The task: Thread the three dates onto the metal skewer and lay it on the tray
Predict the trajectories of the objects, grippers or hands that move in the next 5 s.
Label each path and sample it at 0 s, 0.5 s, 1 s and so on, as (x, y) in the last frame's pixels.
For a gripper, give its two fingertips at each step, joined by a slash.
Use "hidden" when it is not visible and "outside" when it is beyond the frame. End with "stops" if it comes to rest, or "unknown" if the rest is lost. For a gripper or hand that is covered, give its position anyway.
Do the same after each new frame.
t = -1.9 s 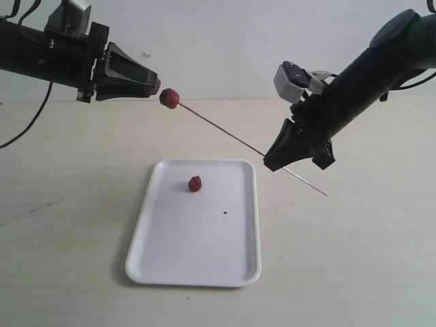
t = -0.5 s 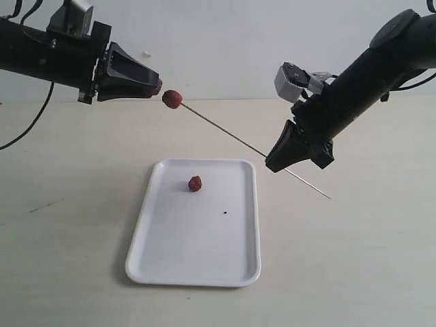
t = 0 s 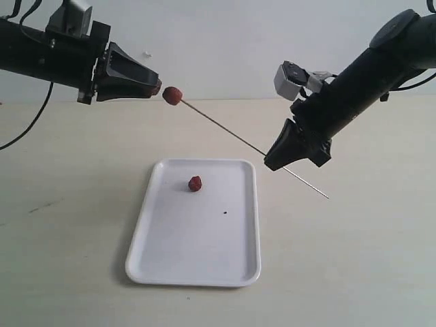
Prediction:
thin metal skewer: (246, 143) (244, 142) (243, 142) (239, 142) (235, 141) (231, 141) (225, 141) (220, 139) (244, 119) (272, 118) (276, 119)
red date: (172, 95) (173, 95) (175, 94) (178, 96) (183, 100) (188, 104) (192, 115) (194, 119) (220, 95) (247, 89) (252, 90)
dark brownish-red date: (154, 87) (157, 87) (160, 88) (165, 90) (170, 94) (175, 97) (179, 108) (181, 113) (208, 87) (238, 80) (242, 80)
robot's left gripper: (153, 92)/(160, 82) (155, 93)/(162, 83) (160, 94)/(167, 83) (163, 95)/(169, 84) (169, 97)/(176, 87) (175, 103)/(182, 93) (181, 120)/(187, 111) (182, 119)/(189, 110) (169, 109)/(180, 90) (177, 150)/(200, 152) (187, 153)/(212, 173)
robot's right gripper: (266, 167)/(266, 166) (263, 165)/(263, 165) (260, 167)/(259, 166) (255, 168)/(255, 167) (251, 170)/(251, 169) (248, 170)/(248, 169) (242, 168)/(242, 167) (238, 164)/(238, 164) (250, 142)/(251, 142) (283, 139)/(283, 139) (281, 140)/(281, 140)

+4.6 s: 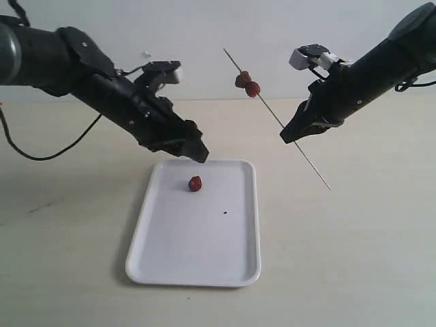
robot's left gripper: (184, 151)/(208, 158) (184, 148)/(204, 171) (189, 141)/(179, 174) (196, 156)/(182, 186) (198, 167)/(186, 192) (205, 166)/(193, 191) (208, 168)/(197, 194) (204, 176)/(197, 194) (203, 177)/(197, 193) (202, 176)/(198, 192) (182, 132)/(190, 143)

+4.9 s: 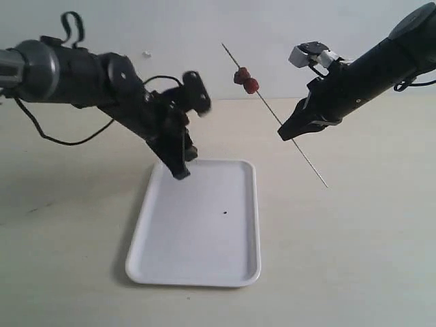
thin metal skewer: (275, 115) (263, 125) (250, 136) (238, 146) (238, 142) (237, 142) (236, 142) (234, 142) (233, 139) (231, 136) (227, 131)
red date: (251, 85) (238, 97) (224, 109) (211, 121) (211, 115) (210, 115) (209, 116) (208, 117) (208, 115) (206, 111) (202, 105)
dark brownish-red date: (242, 76) (228, 88) (213, 99) (199, 111) (199, 106) (199, 106) (198, 107) (197, 108) (197, 105) (195, 103) (191, 96)
robot's left gripper: (190, 147)/(195, 160) (159, 82)/(169, 78) (162, 62)/(169, 52) (161, 68)/(168, 58) (161, 69)/(168, 59) (166, 70)/(173, 60) (165, 69)/(173, 60) (165, 67)/(173, 58) (165, 70)/(173, 61) stops
robot's right gripper: (280, 137)/(280, 137) (277, 157)/(277, 157) (269, 167)/(270, 166) (249, 171)/(249, 170) (247, 166)/(248, 166) (244, 168)/(244, 167) (245, 168)/(246, 167) (245, 166)/(246, 166) (245, 164)/(245, 163) (242, 161)/(243, 160) (236, 152)/(236, 151)

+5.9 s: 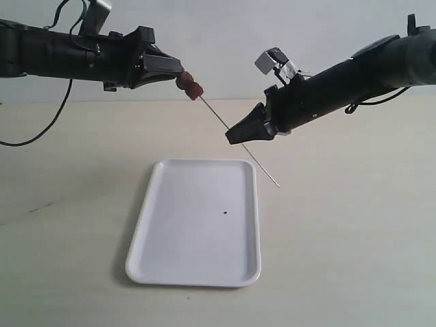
thin metal skewer: (219, 118) (230, 126) (217, 172) (194, 205) (180, 218) (169, 222) (157, 225) (149, 228) stops
red date: (194, 91) (207, 99) (203, 141) (189, 168) (182, 175) (174, 180) (166, 184) (159, 187) stops
dark brownish-red date: (185, 81) (199, 90) (199, 133) (188, 162) (181, 170) (174, 172) (167, 175) (161, 176) stops
small red date: (178, 72) (193, 81) (196, 124) (187, 155) (181, 166) (176, 168) (170, 170) (166, 172) stops
robot's left gripper: (178, 73)/(184, 67) (146, 68)/(159, 50) (130, 93)/(130, 93) (101, 77)/(101, 77) (97, 71)/(97, 71) outside outside outside stops
robot's right gripper: (225, 138)/(225, 137) (233, 138)/(233, 138) (229, 187)/(230, 188) (187, 210)/(188, 210) (170, 218)/(184, 224) (208, 103)/(209, 103) (369, 98)/(369, 98) (384, 86)/(384, 86) outside outside outside

